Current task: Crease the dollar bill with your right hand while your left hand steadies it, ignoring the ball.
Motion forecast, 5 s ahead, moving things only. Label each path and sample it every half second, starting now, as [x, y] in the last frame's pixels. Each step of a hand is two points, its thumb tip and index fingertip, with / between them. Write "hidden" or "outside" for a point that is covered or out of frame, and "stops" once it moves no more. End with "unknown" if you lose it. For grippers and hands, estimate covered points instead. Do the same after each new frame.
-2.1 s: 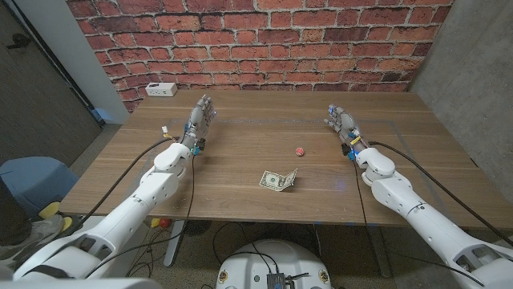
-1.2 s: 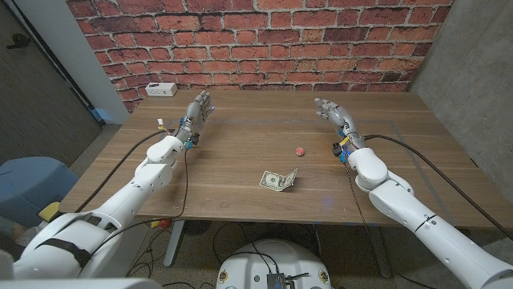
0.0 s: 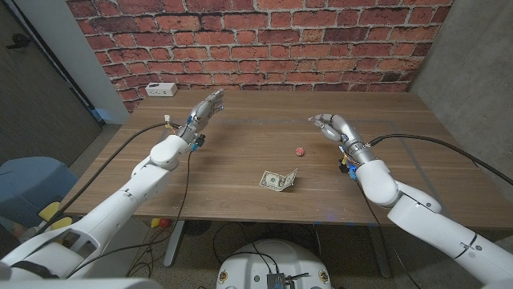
left robot hand: [223, 107]/[221, 90] [228, 108]/[228, 90] [230, 108]/[231, 91] [233, 108]/[233, 91] [235, 110]/[236, 92] [237, 110]/[237, 92] [238, 110]/[239, 92] [240, 111]/[242, 93] [242, 111]/[244, 93] [246, 111]/[250, 96] [253, 116]/[262, 110]
right robot hand: [315, 123]/[309, 119] [310, 130]/[306, 127] [305, 136]/[302, 134] [299, 143]/[296, 140] [292, 151]/[289, 149] [288, 158]/[285, 155] [285, 164]/[283, 161] [285, 171]/[283, 167] [288, 178]/[286, 173] [294, 184]/[292, 178] [297, 186]/[296, 181]

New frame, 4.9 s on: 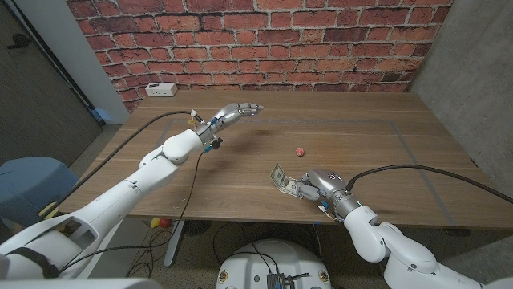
left robot hand: [253, 113]/[262, 107] [252, 125]/[263, 123] [246, 137]/[260, 138] [247, 148]/[260, 153] [251, 152]/[266, 159] [258, 155]/[275, 169] [262, 155]/[279, 161] [266, 157]/[285, 154] [270, 161]/[295, 153] [274, 165]/[300, 152] [275, 167]/[300, 152]

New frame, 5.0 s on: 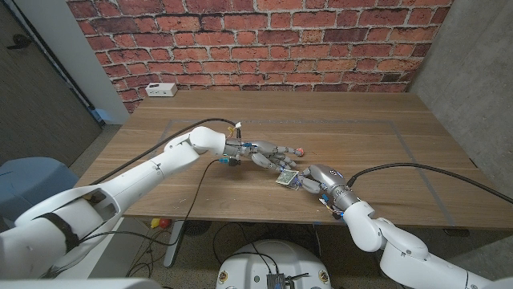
dollar bill: [289, 179] [290, 178] [289, 175] [287, 174] [286, 172] [286, 171] [287, 170] [293, 169] [306, 170] stops
left robot hand: [275, 167]/[300, 152] [281, 163]/[301, 155] [275, 150]/[288, 154] [268, 147]/[281, 153] [263, 146]/[277, 154] [265, 148]/[278, 162] [266, 153]/[279, 168] [267, 158]/[281, 169] [271, 161]/[285, 168] [274, 155]/[301, 154] [277, 159]/[305, 162]
right robot hand: [299, 180]/[297, 176] [299, 179]/[298, 175] [298, 177]/[298, 173] [297, 175]/[298, 171] [296, 172]/[298, 169] [295, 171]/[298, 168] [297, 170]/[299, 167] [302, 171]/[304, 167] [312, 173]/[313, 168] stops

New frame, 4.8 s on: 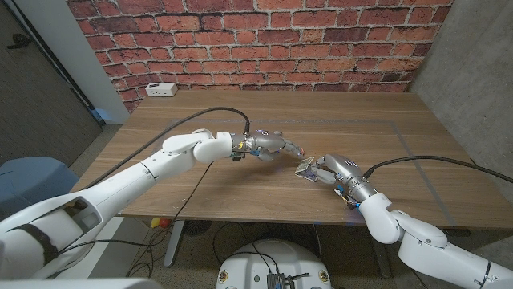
left robot hand: [275, 156]/[303, 157] [279, 165]/[307, 169] [282, 169]/[308, 170] [284, 169]/[309, 171] [286, 169]/[310, 172] [286, 169]/[310, 172] [289, 172]/[309, 171] [293, 153]/[309, 153] [283, 138]/[302, 148] [281, 145]/[301, 158] [283, 156]/[302, 168]
right robot hand: [312, 169]/[314, 165] [312, 169]/[313, 165] [313, 169]/[313, 165] [323, 162]/[319, 156] [321, 164]/[317, 159] [313, 171]/[312, 166] [308, 175]/[310, 168] stops

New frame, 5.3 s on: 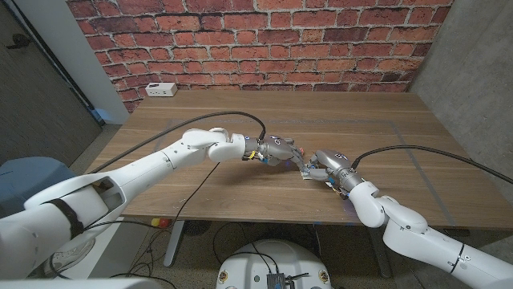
left robot hand: [285, 161]/[305, 173] [285, 162]/[299, 174] [286, 158]/[308, 164] [286, 159]/[305, 168] [286, 165]/[301, 178] [288, 167]/[302, 178] [288, 168]/[305, 177] [290, 166]/[307, 157] [295, 146]/[312, 125] [286, 124]/[296, 98] [271, 110]/[272, 84]
right robot hand: [307, 172]/[309, 166] [303, 171]/[307, 165] [302, 169]/[308, 163] [302, 170]/[308, 163] [304, 170]/[308, 164] [305, 170]/[309, 164] [307, 170]/[311, 165] [306, 170]/[311, 165] [305, 169]/[307, 163] [308, 159]/[307, 149] [317, 146]/[317, 135]

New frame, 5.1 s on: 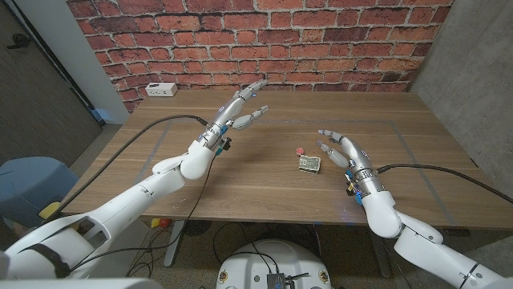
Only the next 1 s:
left robot hand: [268, 108]/[268, 81] [254, 101]/[252, 80] [244, 99]/[242, 81]
right robot hand: [318, 143]/[319, 132] [328, 131]/[329, 121] [342, 118]/[343, 110]

